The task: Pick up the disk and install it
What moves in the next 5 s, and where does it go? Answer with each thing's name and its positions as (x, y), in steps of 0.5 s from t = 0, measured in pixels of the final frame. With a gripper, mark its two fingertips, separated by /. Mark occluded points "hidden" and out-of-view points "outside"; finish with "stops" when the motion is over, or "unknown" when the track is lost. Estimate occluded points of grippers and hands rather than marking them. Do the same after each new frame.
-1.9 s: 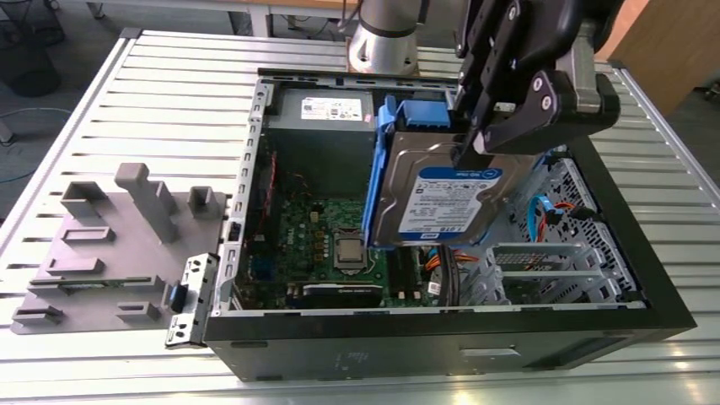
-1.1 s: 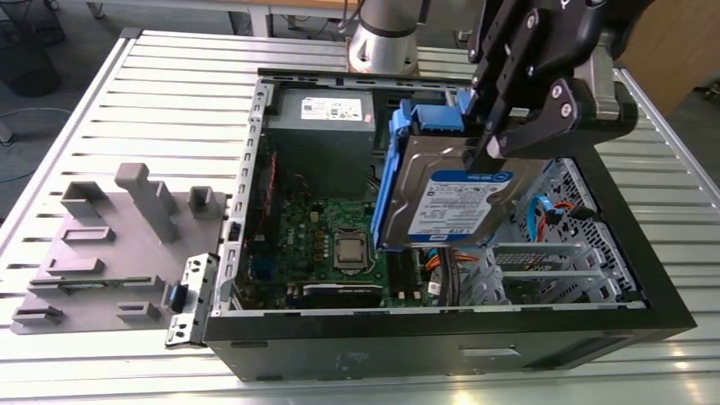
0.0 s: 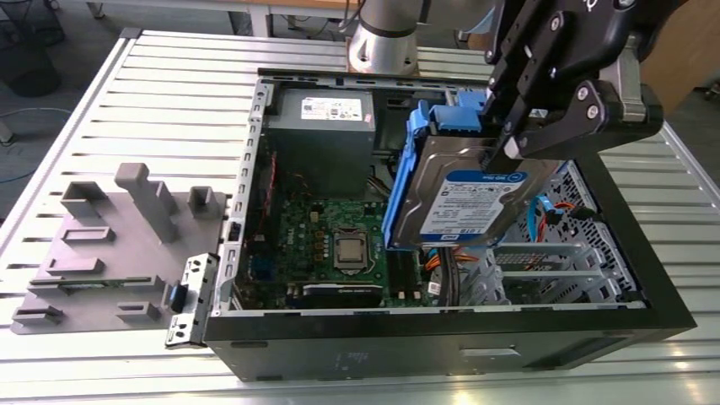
hard drive in blue caddy: (477, 180) (485, 180) (494, 180) (502, 180) (510, 180) (516, 180) (521, 181) (525, 181) (528, 183) stops
gripper: (488, 137)/(497, 165) (491, 137)/(500, 165) (499, 138)/(509, 165) (509, 138)/(519, 165) (522, 138)/(532, 165) (536, 139)/(547, 165) (543, 139)/(554, 166) (543, 139)/(555, 166) (544, 141)/(556, 168) stops

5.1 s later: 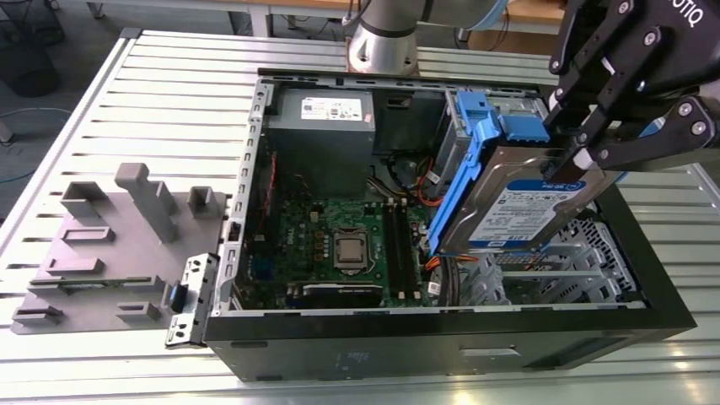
hard drive in blue caddy: (530, 188) (535, 188) (541, 189) (547, 189) (563, 189) (577, 191) (585, 191) (586, 192) (588, 192) (590, 193) (594, 195)
gripper: (546, 145)/(558, 173) (546, 145)/(558, 173) (552, 146)/(565, 174) (565, 147)/(578, 174) (582, 148)/(596, 175) (597, 148)/(611, 175) (603, 149)/(618, 176) (602, 150)/(616, 177) (603, 151)/(618, 178) (609, 152)/(623, 179) (620, 155)/(635, 181)

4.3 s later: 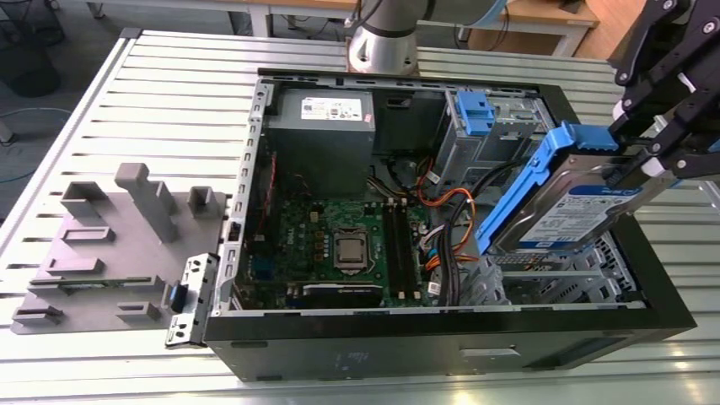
hard drive in blue caddy: (588, 192) (592, 195) (596, 197) (600, 199) (604, 201) (606, 202) (606, 202) (606, 205) stops
gripper: (606, 152)/(620, 178) (615, 154)/(630, 181) (627, 156)/(642, 183) (632, 159)/(647, 185) (629, 162)/(644, 188) (629, 164)/(644, 190) (630, 166)/(644, 192) (629, 168)/(644, 194) stops

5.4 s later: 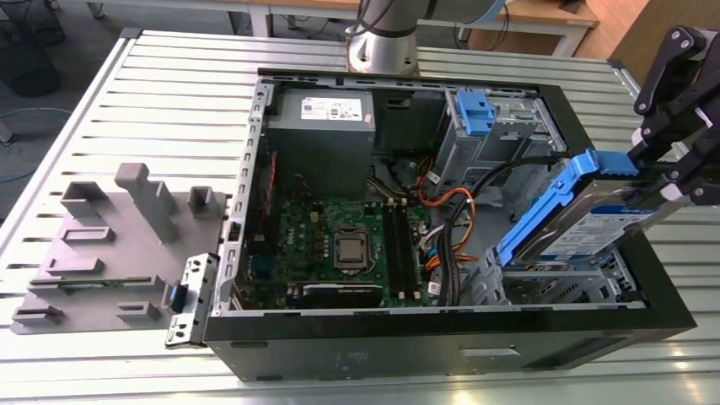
hard drive in blue caddy: (603, 209) (601, 211) (600, 211) (598, 213) (595, 217) (590, 222) (585, 226) (578, 232) (573, 237) (567, 241) (561, 246)
gripper: (625, 173)/(639, 199) (623, 175)/(637, 201) (622, 176)/(636, 202) (620, 177)/(634, 203) (617, 182)/(630, 207) (612, 187)/(625, 212) (607, 192)/(619, 218) (600, 199)/(612, 223) (595, 205)/(606, 229) (589, 211)/(600, 235) (584, 217)/(594, 241)

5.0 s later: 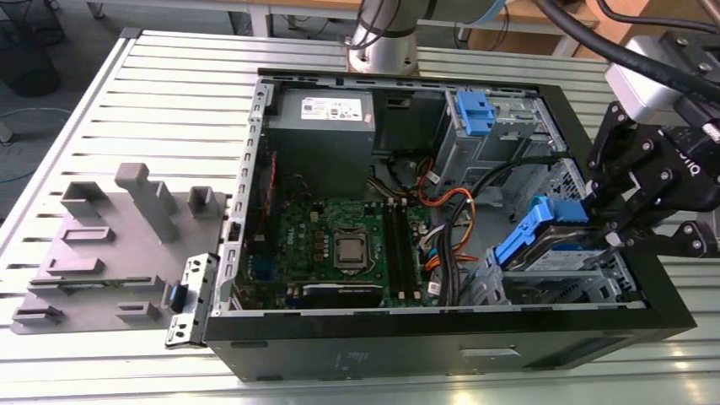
hard drive in blue caddy: (561, 246) (552, 254) (544, 262) (535, 269) (528, 276) stops
gripper: (584, 217)/(594, 241) (582, 219)/(592, 243) (581, 215)/(594, 246) (580, 212)/(596, 249) (575, 216)/(591, 252) (570, 221)/(585, 257) (567, 223)/(582, 259) (567, 222)/(581, 258) (567, 221)/(582, 257) (570, 219)/(585, 255) (573, 216)/(588, 252)

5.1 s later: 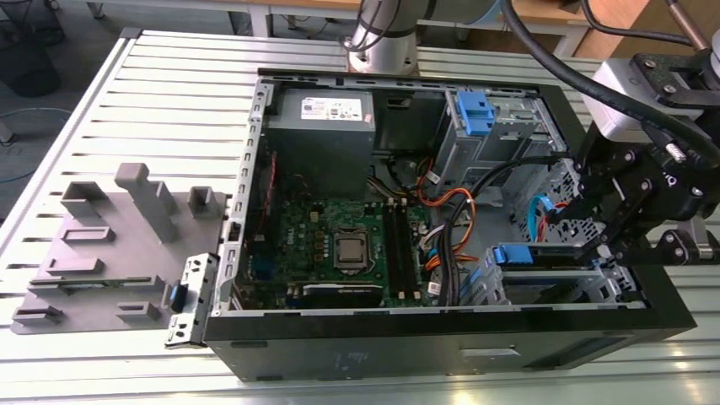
gripper: (573, 216)/(588, 252) (573, 215)/(588, 252) (573, 215)/(589, 251) (575, 214)/(590, 250) (576, 212)/(591, 249) (576, 211)/(591, 248) (574, 209)/(590, 245) (571, 207)/(586, 243) (567, 210)/(581, 245) (564, 208)/(578, 243) (563, 205)/(577, 239)

